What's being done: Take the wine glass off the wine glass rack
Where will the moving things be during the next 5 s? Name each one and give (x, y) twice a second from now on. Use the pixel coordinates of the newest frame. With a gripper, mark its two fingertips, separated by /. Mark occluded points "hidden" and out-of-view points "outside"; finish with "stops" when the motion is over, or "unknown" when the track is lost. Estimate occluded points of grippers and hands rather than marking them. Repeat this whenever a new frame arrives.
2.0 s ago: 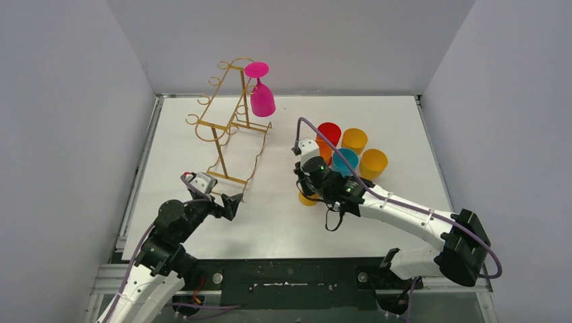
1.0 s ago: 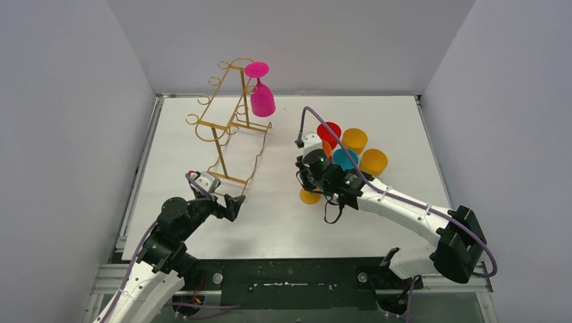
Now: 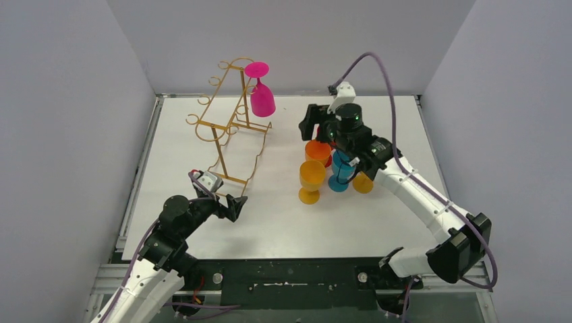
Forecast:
pink wine glass: (261, 91) (261, 91) (261, 91) (262, 90) (260, 82) (261, 82) (262, 82) (263, 83) (266, 84) (272, 82) (282, 89)
robot's right gripper: (300, 126)/(323, 124) (276, 88)/(289, 94) (262, 64)/(270, 71) (261, 66)/(266, 70) (263, 68)/(265, 69) (261, 67)/(263, 68) (265, 67)/(266, 68) (269, 67)/(270, 68) (273, 69)/(273, 71) (280, 62)/(281, 63) (285, 73)/(286, 74)

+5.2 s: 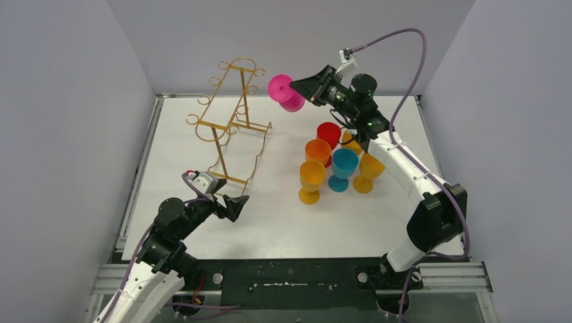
pink wine glass: (287, 94) (289, 121) (273, 144) (262, 156) (255, 163) (257, 165) (256, 166) (255, 167) (256, 166) (259, 168) (265, 179)
robot's left gripper: (227, 180)/(248, 195) (229, 174)/(250, 187) (242, 171)/(253, 191) (251, 176)/(256, 193) (257, 186)/(257, 189) (259, 193)/(259, 195) (259, 190)/(260, 200) (261, 189)/(262, 193) (260, 189)/(261, 193) (264, 197)/(264, 198) (262, 213)/(262, 215)
robot's right gripper: (291, 84)/(292, 84) (288, 124)/(290, 123) (281, 154)/(281, 152) (271, 167)/(272, 165) (264, 175)/(264, 173) (264, 185)/(264, 178) (262, 181)/(262, 179) (259, 183)/(260, 181) (261, 182)/(261, 180) (261, 184)/(265, 168) (294, 134)/(306, 124)

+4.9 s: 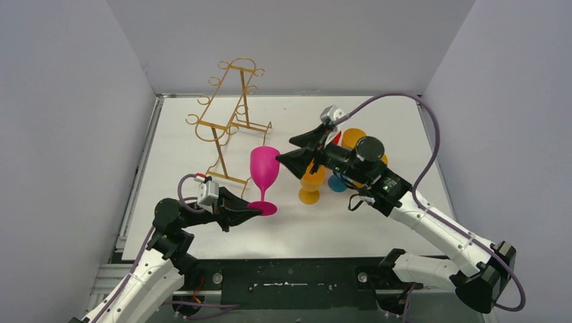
pink wine glass: (264, 177) (270, 187) (273, 192) (273, 194) (273, 194) (273, 193) (273, 189) (275, 191) (294, 203) (323, 201) (334, 195)
robot's left gripper: (263, 208)/(263, 210) (263, 219)/(263, 221) (263, 224)/(263, 225) (263, 225)/(262, 227) (262, 226)/(262, 228) (262, 224)/(261, 226) (259, 213)/(259, 229) (248, 193)/(256, 222) (224, 176)/(245, 197) (221, 174)/(243, 191) (220, 175)/(242, 191)
robot's right gripper: (278, 155)/(290, 139) (288, 150)/(293, 147) (278, 159)/(279, 157) (273, 167)/(274, 164) (272, 173)/(272, 172) (270, 172)/(270, 172) (271, 170)/(271, 169) (272, 184)/(273, 183) (286, 215)/(287, 213) (314, 199)/(316, 197) (322, 194)/(324, 193)

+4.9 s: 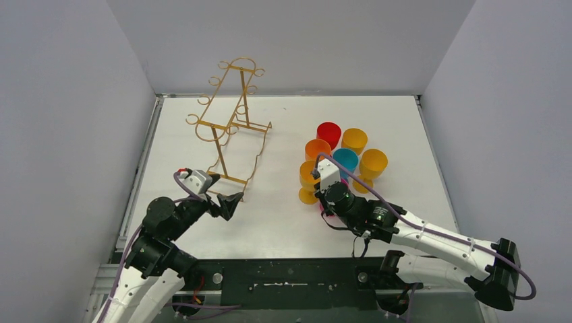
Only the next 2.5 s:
robot's left gripper: (220, 175)/(243, 191) (219, 177)/(242, 192) (197, 169)/(226, 176) (178, 170)/(209, 167) (138, 142)/(166, 128) (127, 132)/(156, 117)
robot's right gripper: (320, 194)/(323, 192) (320, 195)/(333, 189) (324, 169)/(350, 161) (372, 125)/(404, 128) (384, 88)/(416, 95) (381, 91)/(413, 97)

